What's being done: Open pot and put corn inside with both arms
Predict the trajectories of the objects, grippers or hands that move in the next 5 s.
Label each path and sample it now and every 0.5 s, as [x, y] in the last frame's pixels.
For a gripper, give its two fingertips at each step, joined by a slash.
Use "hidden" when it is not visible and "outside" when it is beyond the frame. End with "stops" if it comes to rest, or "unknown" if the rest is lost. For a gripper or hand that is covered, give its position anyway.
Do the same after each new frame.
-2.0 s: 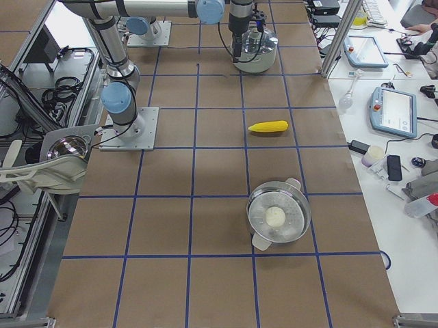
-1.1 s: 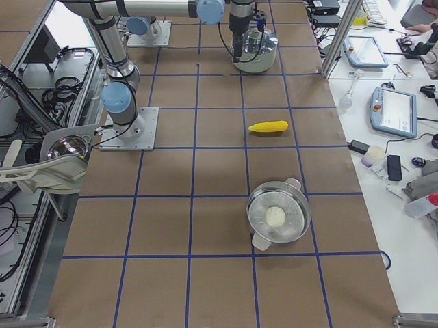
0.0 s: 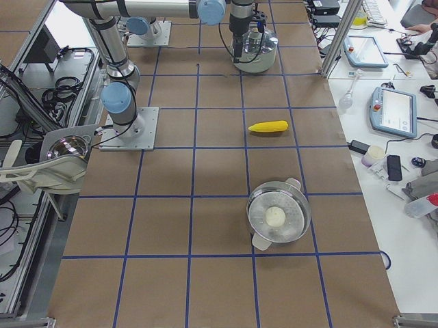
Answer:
yellow corn cob: [269, 126] [269, 126] [269, 126] [269, 126] [269, 126] [269, 126] [269, 126] [269, 126] [269, 126] [269, 126] [266, 113]
robot's left gripper: outside outside outside outside outside outside outside outside outside [250, 6]/[251, 15] [259, 23]/[260, 33]
robot's right gripper: [235, 49]/[236, 62] [235, 50]/[236, 63] [235, 51]/[236, 64] [236, 51]/[237, 64] [244, 54]/[245, 67] [255, 68]/[256, 82] [264, 91]/[266, 105] [268, 110]/[271, 124] [267, 118]/[269, 132] [267, 121]/[268, 133] [269, 121]/[270, 126]

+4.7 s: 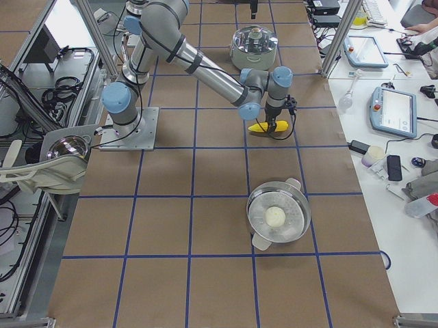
yellow corn cob: [269, 126] [265, 107] [261, 87] [259, 76] [257, 65] [258, 52] [258, 45] [258, 41] [258, 38] [257, 44] [256, 49]
glass pot lid: [255, 38] [255, 38] [255, 38] hidden hidden hidden hidden hidden [243, 20] stops
robot's left gripper: [255, 12]/[256, 21] [260, 26]/[260, 36] [259, 30]/[260, 36] [259, 30]/[259, 35] [264, 19]/[265, 23] [264, 1]/[265, 6] [261, 2]/[261, 6] [249, 9]/[250, 14] [245, 14]/[246, 18] [245, 13]/[245, 19] [247, 4]/[248, 12]
robot's right gripper: [267, 123]/[269, 132] [269, 115]/[269, 120] [260, 88]/[260, 93] [255, 69]/[256, 75] [259, 70]/[259, 74] [259, 57]/[259, 61] [259, 39]/[259, 43] [258, 35]/[258, 39] [258, 37]/[258, 42] [257, 32]/[259, 42] [260, 29]/[262, 39]

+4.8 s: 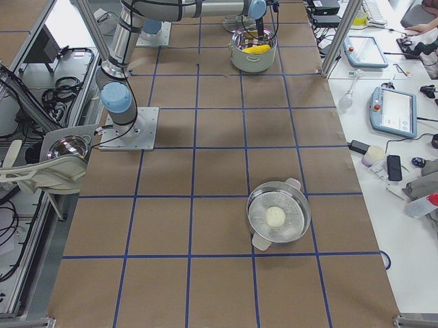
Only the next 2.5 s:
glass pot lid: [243, 20] [246, 22] [248, 23] [251, 25] [253, 30] [254, 33]
robot's left gripper: [246, 8]/[247, 16] outside/[248, 3] outside outside stops
robot's right gripper: [259, 30]/[260, 41] [264, 28]/[266, 40] [261, 42]/[264, 55] [243, 46]/[245, 59] [240, 42]/[241, 55] [239, 42]/[240, 56]

